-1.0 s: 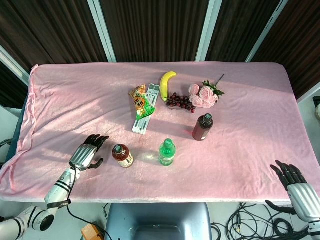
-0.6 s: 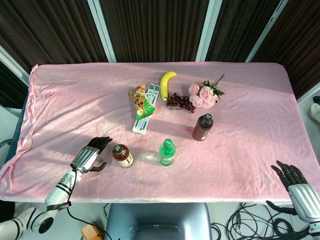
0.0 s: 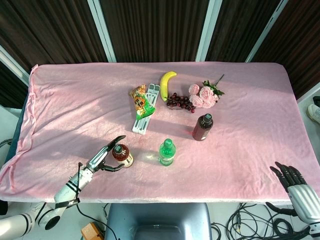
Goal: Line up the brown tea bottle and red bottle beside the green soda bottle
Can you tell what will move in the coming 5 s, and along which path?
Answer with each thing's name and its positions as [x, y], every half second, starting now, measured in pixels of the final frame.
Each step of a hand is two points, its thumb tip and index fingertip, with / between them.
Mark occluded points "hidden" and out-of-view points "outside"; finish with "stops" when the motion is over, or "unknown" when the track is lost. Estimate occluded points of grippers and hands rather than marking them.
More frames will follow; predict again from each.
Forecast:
brown tea bottle: [122, 155] [124, 155] [126, 155] [142, 154] [146, 152] [148, 157] [149, 157] [148, 157] stops
left robot hand: [123, 164]/[126, 136] [129, 162]/[133, 149] [131, 160]/[134, 148] [147, 160]/[149, 146] [153, 157]/[154, 144] [154, 163]/[155, 149] [155, 163]/[157, 149] [155, 163]/[156, 148] [154, 162]/[156, 145] [152, 162]/[150, 135] [119, 168]/[118, 138]
right robot hand: [266, 203]/[270, 166] [266, 203]/[270, 167] [265, 203]/[268, 167] [263, 205]/[265, 169] [263, 205]/[265, 170] [263, 205]/[265, 170] [263, 205]/[265, 170] [263, 205]/[265, 170] [263, 205]/[265, 170] [263, 205]/[264, 170] [262, 195]/[265, 160]

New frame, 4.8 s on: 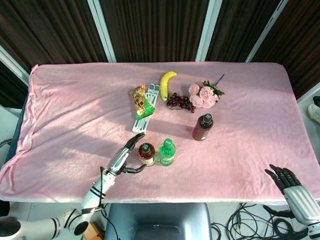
dark red bottle: [202, 127] [202, 127] [202, 127] [199, 126] [199, 128] [200, 128] [199, 131] [191, 151] [186, 156] stops
left robot hand: [146, 165]/[145, 134] [78, 172]/[78, 144] [38, 182]/[31, 155] [38, 181]/[32, 155] [38, 181]/[33, 155] [38, 181]/[33, 155] [38, 181]/[32, 155] [39, 181]/[34, 154] [39, 181]/[34, 154] [39, 181]/[34, 155] [35, 182]/[29, 156]
right robot hand: [263, 205]/[265, 170] [259, 181]/[266, 145] [228, 128]/[238, 99] [205, 130]/[213, 104] [202, 132]/[209, 109] [195, 139]/[201, 113] [194, 135]/[199, 119] [186, 157]/[189, 139] [182, 161]/[183, 145] [186, 160]/[184, 132] [214, 173]/[211, 140]

